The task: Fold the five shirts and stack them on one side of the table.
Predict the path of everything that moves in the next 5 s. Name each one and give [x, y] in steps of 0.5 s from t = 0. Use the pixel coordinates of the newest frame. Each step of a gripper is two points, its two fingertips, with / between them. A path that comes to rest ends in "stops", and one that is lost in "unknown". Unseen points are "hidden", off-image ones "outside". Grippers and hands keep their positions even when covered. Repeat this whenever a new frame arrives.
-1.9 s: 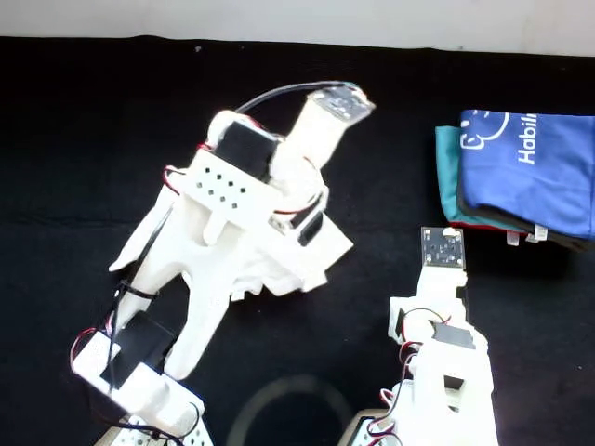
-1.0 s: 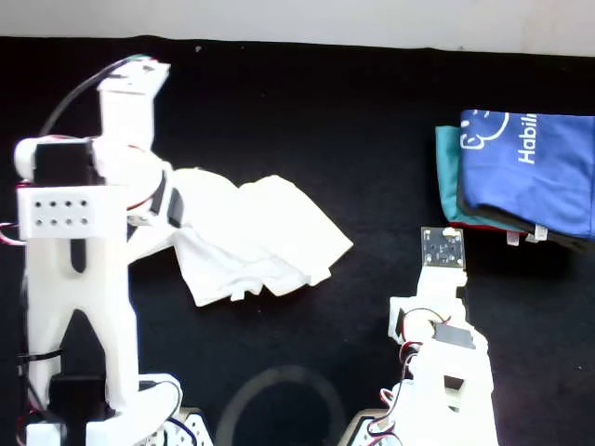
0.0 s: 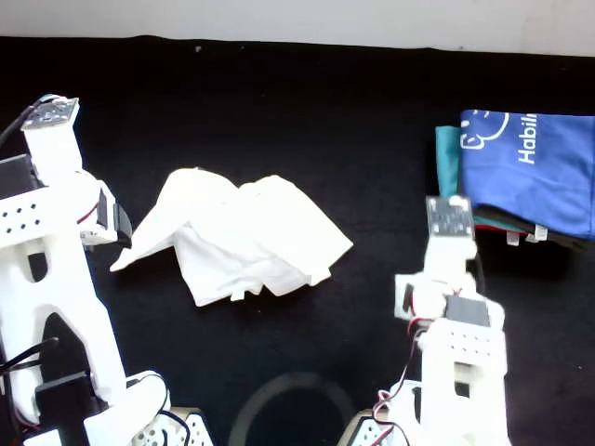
white printed T-shirt: [242, 234] [242, 234] [242, 234] [244, 232] [247, 223] [249, 225] [249, 225] [249, 225] [265, 206] [314, 175] [324, 171]
left gripper: [128, 247]/[98, 256] [105, 252]/[77, 264] [113, 271]/[86, 283] [115, 274]/[86, 285] [115, 277]/[86, 287] [115, 277]/[86, 287] [115, 277]/[86, 287] [115, 277]/[86, 287] [127, 282]/[99, 289] [210, 282]/[183, 276] [277, 274]/[254, 261]
right gripper: [407, 283]/[430, 283] [331, 286]/[354, 275] [264, 275]/[281, 260] [291, 226]/[297, 221] [335, 173]/[341, 170] [389, 138]/[416, 136] [262, 221]/[285, 208] [262, 251]/[269, 246] [309, 182]/[315, 179] [375, 146]/[381, 145] [390, 142]/[397, 141]

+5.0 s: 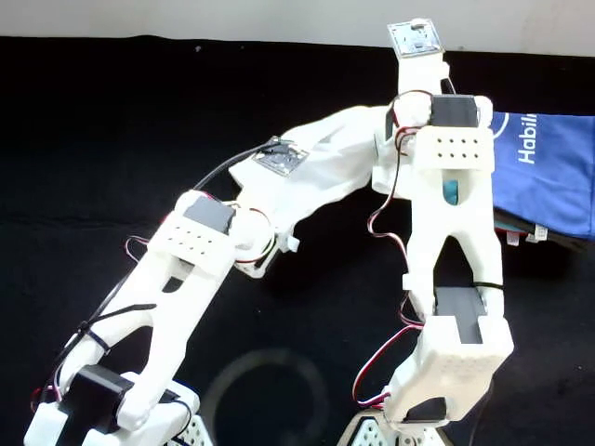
white printed T-shirt: [324, 171] [324, 171] [322, 171] [312, 182] [295, 201] [295, 207] [290, 217] [285, 221] [283, 221] [283, 219] [287, 209]
left gripper: [277, 274]/[254, 261] [278, 268]/[267, 262] [265, 257]/[259, 253] [228, 251]/[222, 248] [181, 252]/[175, 250] [178, 258]/[171, 258] [153, 262]/[146, 262] [146, 263]/[139, 263] stops
right gripper: [390, 142]/[397, 141] [390, 142]/[397, 141] [390, 142]/[397, 141] [381, 158]/[388, 156] [366, 183]/[373, 182] [370, 220]/[377, 218] [397, 203]/[406, 202] [421, 188]/[443, 189] [331, 252]/[354, 243] [332, 269]/[342, 264] [370, 226]/[378, 224]

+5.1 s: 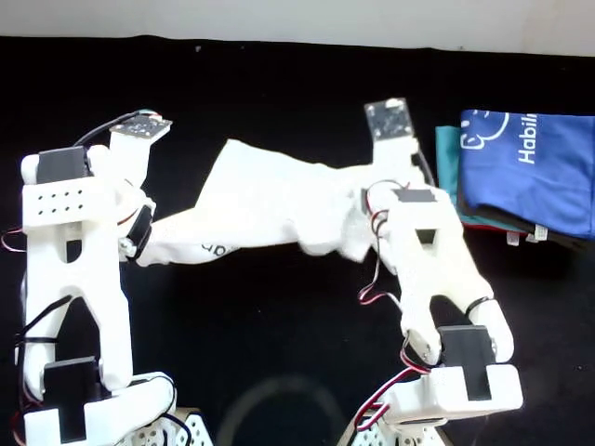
white printed T-shirt: [288, 206] [289, 210] [289, 213] [289, 211] [288, 207] [287, 211] [292, 230] [293, 233] [293, 235] stops
right gripper: [378, 216]/[386, 214] [348, 238]/[365, 231] [328, 269]/[347, 259] [324, 264]/[333, 260] [344, 239]/[350, 236] [361, 241]/[367, 238] [359, 292]/[366, 288] [354, 297]/[368, 291] [342, 308]/[358, 299] [328, 323]/[346, 312] [341, 319]/[348, 315]

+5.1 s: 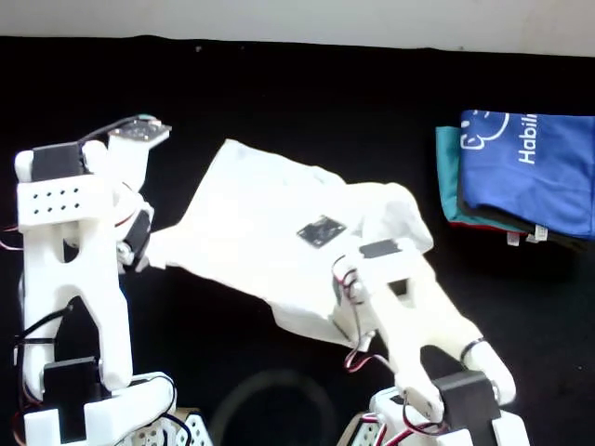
white printed T-shirt: [294, 239] [311, 211] [334, 180] [347, 203] [349, 258] [325, 232] [302, 212] [297, 212] [300, 217] [303, 223] [305, 230]
left gripper: [145, 264]/[139, 265] [157, 223]/[150, 223] [154, 175]/[145, 175] [115, 172]/[117, 175] [47, 197]/[63, 232] [99, 189]/[108, 192] [138, 130]/[131, 130] [158, 130]/[152, 130] [166, 149]/[159, 148] [174, 167]/[167, 167] [180, 210]/[174, 209]
right gripper: [347, 314]/[353, 310] [409, 228]/[416, 227] [476, 140]/[485, 141] [535, 121]/[546, 120] [560, 182]/[571, 178] [497, 104]/[508, 104] [426, 88]/[433, 88] [395, 102]/[403, 101] [397, 107]/[405, 106] [399, 111]/[408, 111] [403, 121]/[412, 121]

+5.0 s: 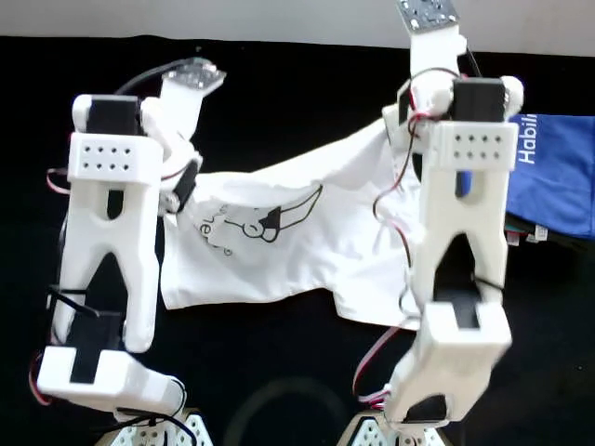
white printed T-shirt: [305, 230] [302, 242] [302, 242] [301, 240] [299, 238] [299, 239] [299, 239] [300, 233] [301, 227] [305, 231] [312, 243]
left gripper: [180, 210]/[174, 209] [190, 253]/[171, 247] [209, 234]/[174, 230] [217, 218]/[182, 216] [223, 186]/[189, 187] [188, 190]/[167, 183] [199, 209]/[165, 212] [193, 188]/[169, 189] [187, 166]/[173, 166] [182, 188]/[174, 186] [188, 253]/[172, 249]
right gripper: [403, 121]/[412, 121] [387, 234]/[399, 232] [383, 263]/[399, 260] [383, 263]/[399, 260] [386, 260]/[403, 258] [409, 246]/[429, 246] [409, 246]/[429, 246] [418, 225]/[433, 225] [427, 203]/[437, 204] [432, 202]/[440, 203] [431, 226]/[438, 227]

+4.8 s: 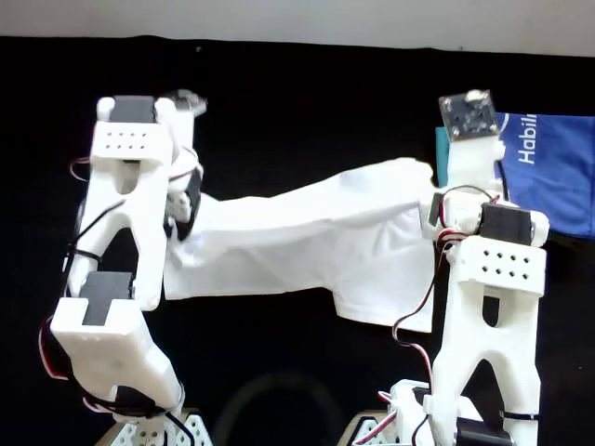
left gripper: [181, 239]/[171, 236] [196, 273]/[174, 269] [198, 297]/[177, 293] [196, 283]/[176, 279] [187, 258]/[171, 255] [178, 233]/[167, 231] [173, 233]/[164, 230] [173, 260]/[163, 257] [172, 252]/[163, 250] [207, 303]/[187, 296] [224, 322]/[202, 316]
right gripper: [432, 219]/[440, 220] [430, 232]/[437, 233] [430, 232]/[437, 233] [430, 230]/[437, 231] [430, 218]/[437, 219] [430, 206]/[437, 207] [428, 199]/[436, 200] [426, 199]/[433, 200] [426, 199]/[433, 200] [425, 204]/[432, 205] [425, 204]/[432, 205]

